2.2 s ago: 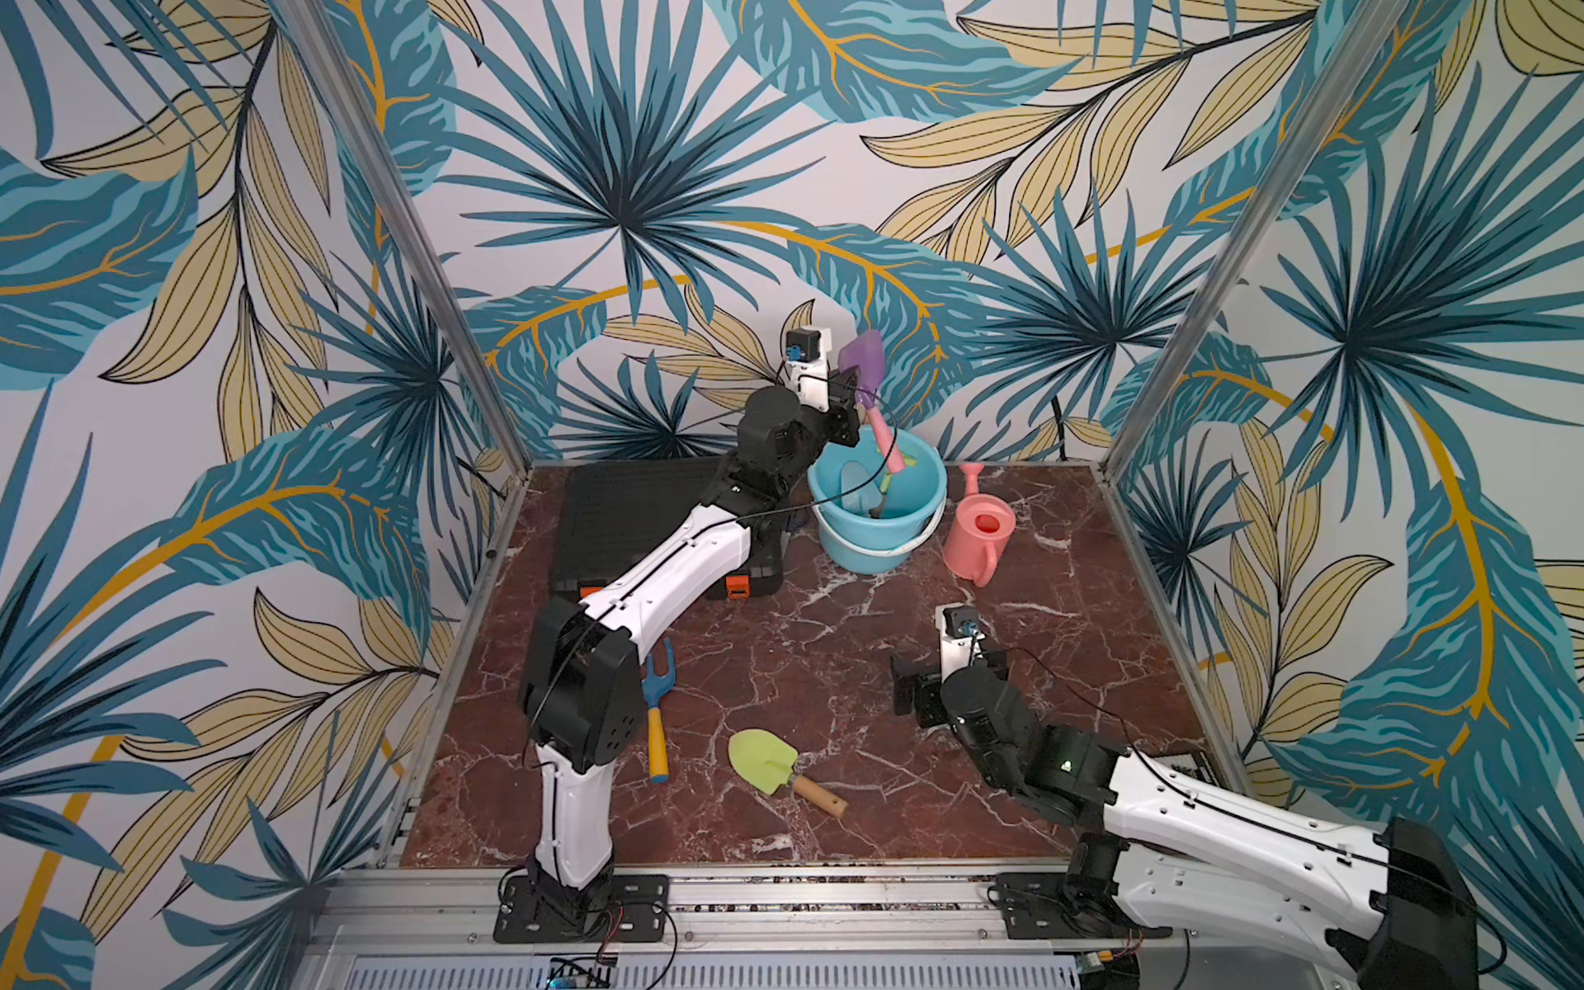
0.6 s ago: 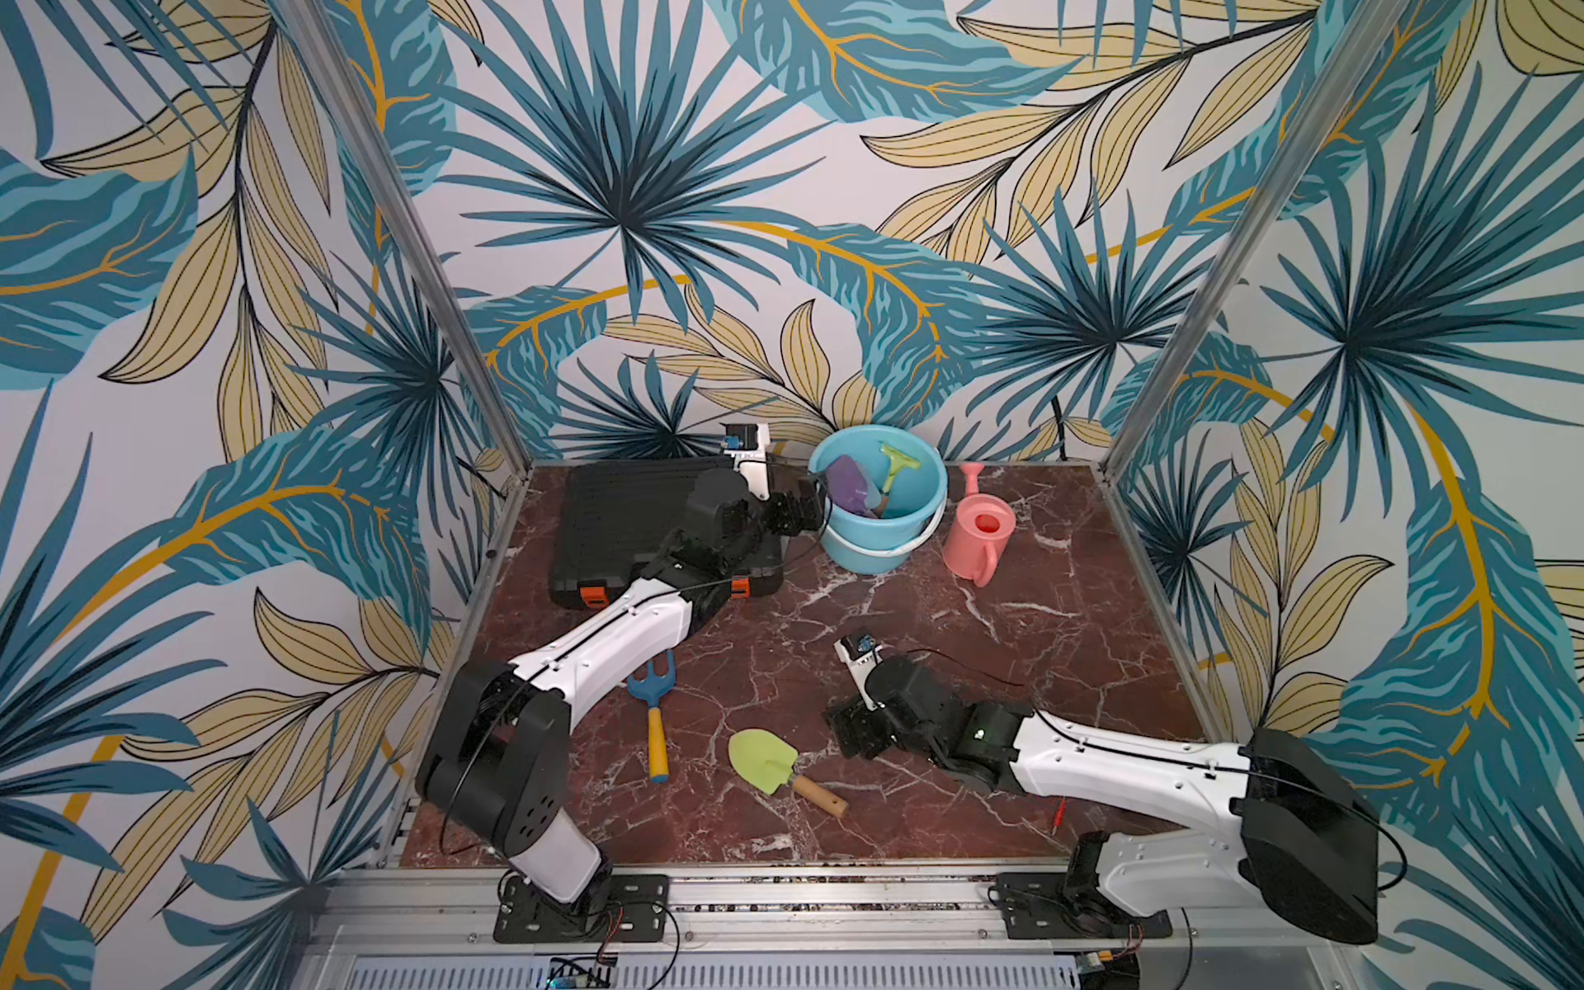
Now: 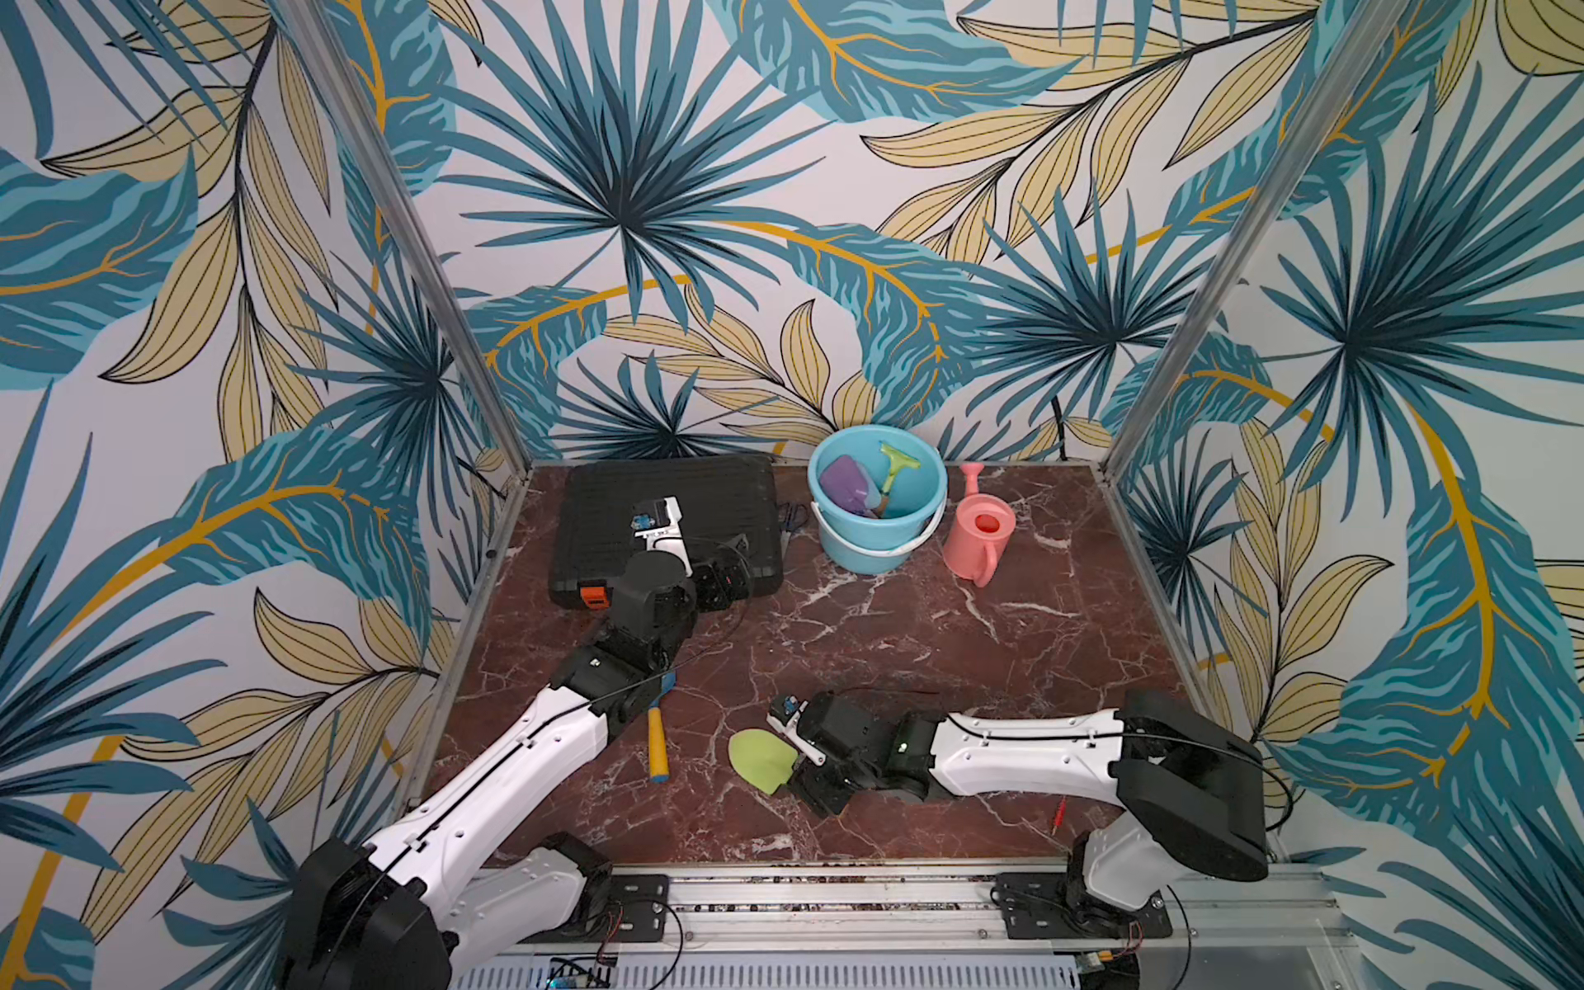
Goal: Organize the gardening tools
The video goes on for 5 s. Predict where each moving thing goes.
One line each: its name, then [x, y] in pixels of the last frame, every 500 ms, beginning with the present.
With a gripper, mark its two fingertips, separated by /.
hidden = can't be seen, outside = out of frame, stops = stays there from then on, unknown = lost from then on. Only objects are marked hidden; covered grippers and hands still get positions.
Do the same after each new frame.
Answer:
green trowel with wooden handle: [782, 772] [803, 734] [834, 693] [898, 653] [898, 653] [881, 560] [864, 467] [855, 421] [856, 447] [858, 472] [859, 488]
robot's left gripper: [680, 551]/[743, 540] [693, 571]/[754, 563] [780, 594]/[825, 596] [838, 618]/[871, 627] [879, 628]/[882, 629] [870, 600]/[872, 601] [812, 426]/[814, 426] [844, 384]/[846, 384] [854, 439]/[861, 443] [821, 453]/[854, 464] [706, 537]/[749, 531]
robot's right gripper: [791, 782]/[817, 744] [806, 771]/[815, 758] [848, 717]/[860, 707] [895, 685]/[909, 679] [894, 687]/[909, 681] [872, 693]/[931, 669] stops

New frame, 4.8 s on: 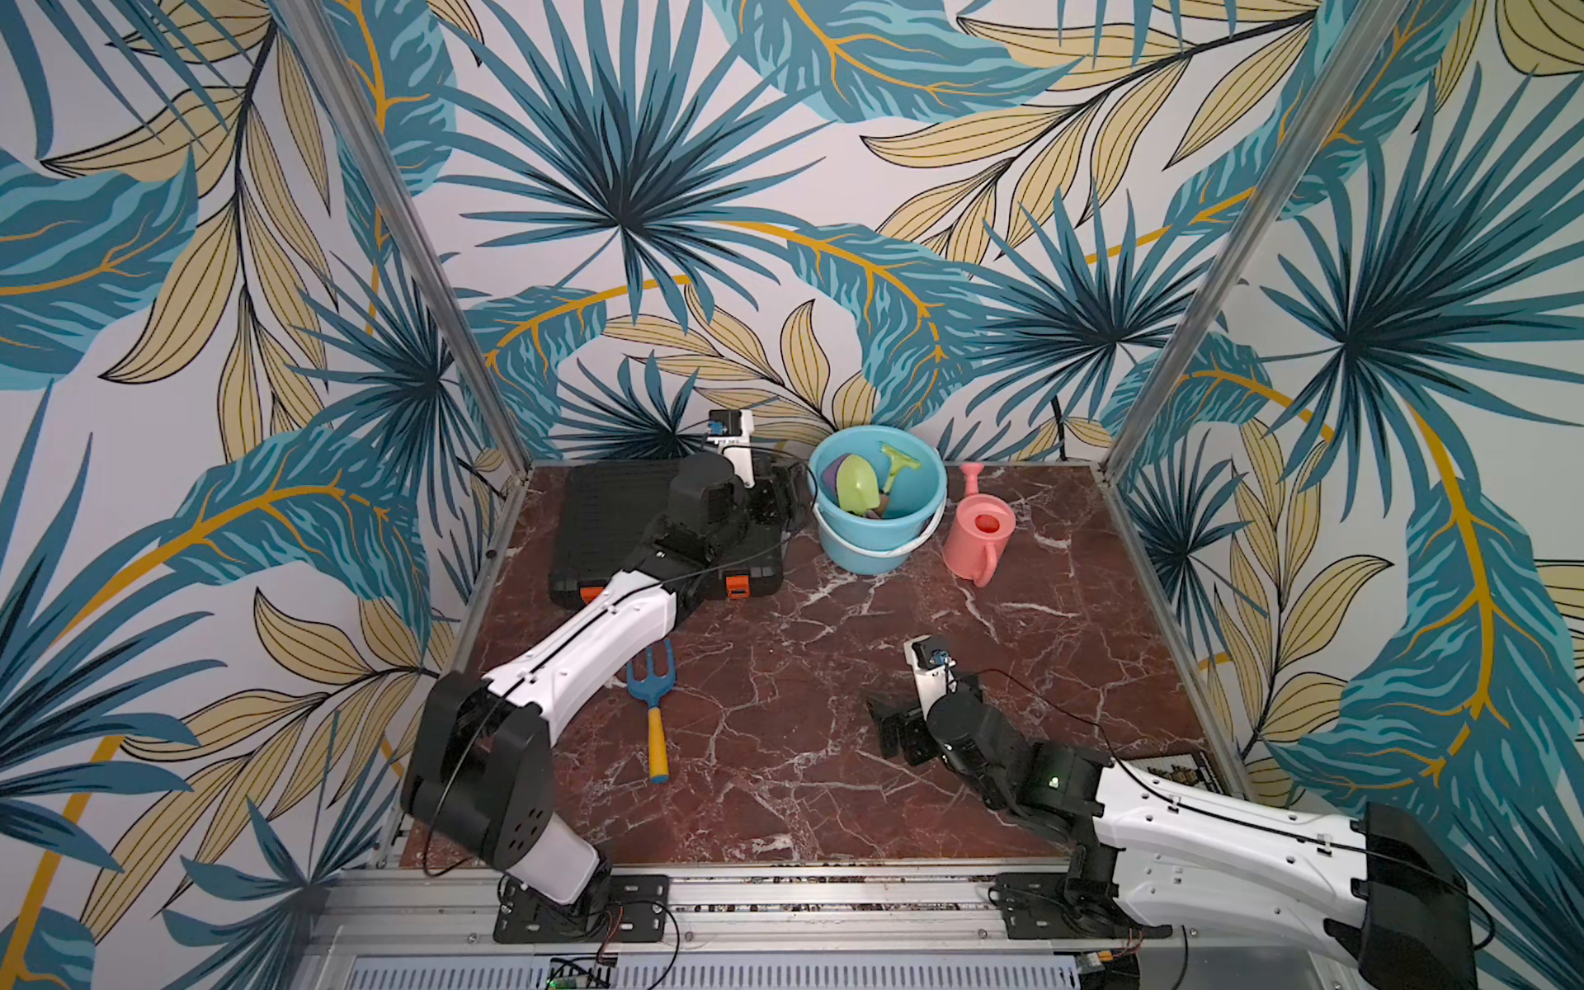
blue hand rake with yellow handle: [653, 705] [653, 705] [657, 704] [685, 695] [742, 671] [775, 661] [785, 661] [787, 664] [817, 609] [846, 552] hidden
robot's left gripper: [761, 463]/[801, 464] [643, 665]/[688, 651] [636, 748]/[676, 730] [676, 732]/[690, 728] [728, 715]/[744, 716] [761, 699]/[776, 705] [771, 698]/[786, 704] [776, 702]/[791, 709] [756, 656]/[819, 682] [717, 633]/[784, 647] [723, 640]/[790, 655]
robot's right gripper: [868, 698]/[926, 672] [865, 701]/[922, 675] [864, 703]/[921, 676] [865, 702]/[922, 676] [847, 705]/[901, 677] [779, 681]/[811, 660] [790, 653]/[806, 644] [795, 638]/[797, 637] [815, 619]/[816, 618] [890, 465]/[893, 465] [915, 382]/[918, 382]

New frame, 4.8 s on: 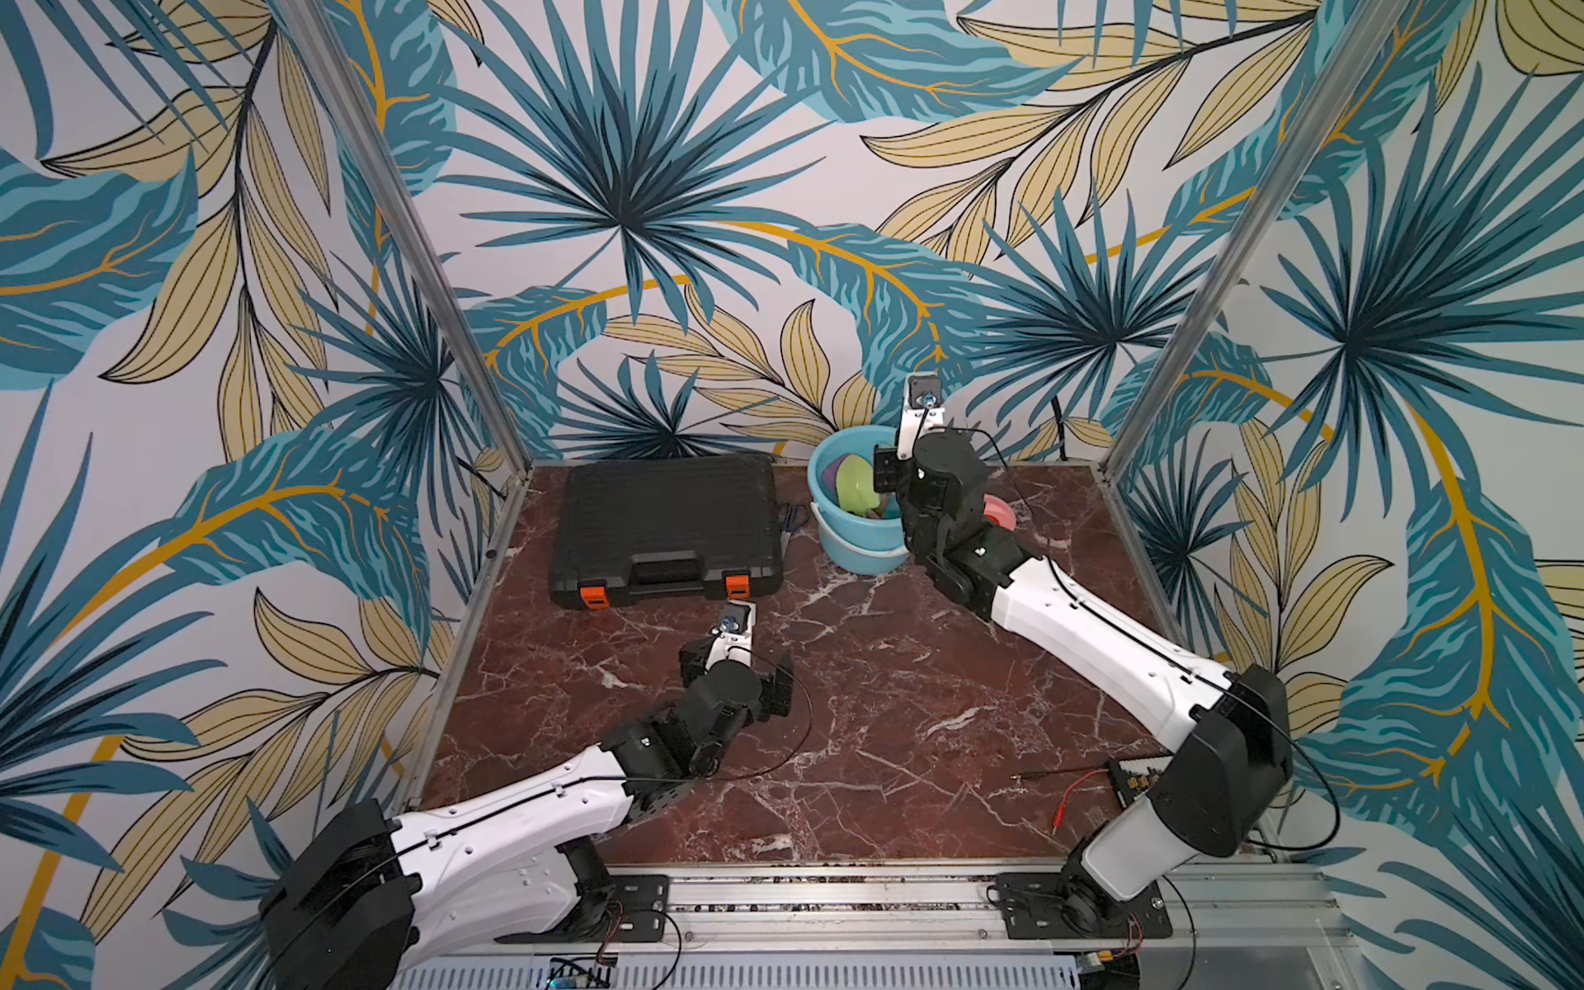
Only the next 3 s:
robot's left gripper: [722, 640]/[789, 654] [726, 641]/[792, 656] [727, 641]/[793, 657] [723, 640]/[789, 656] [685, 607]/[753, 604] [577, 592]/[641, 571] [568, 603]/[632, 594]
robot's right gripper: [910, 412]/[913, 412] [894, 420]/[896, 420] [859, 450]/[906, 443] [907, 465]/[965, 466] [942, 544]/[1005, 544] [995, 565]/[1060, 569] [1002, 577]/[1064, 582]

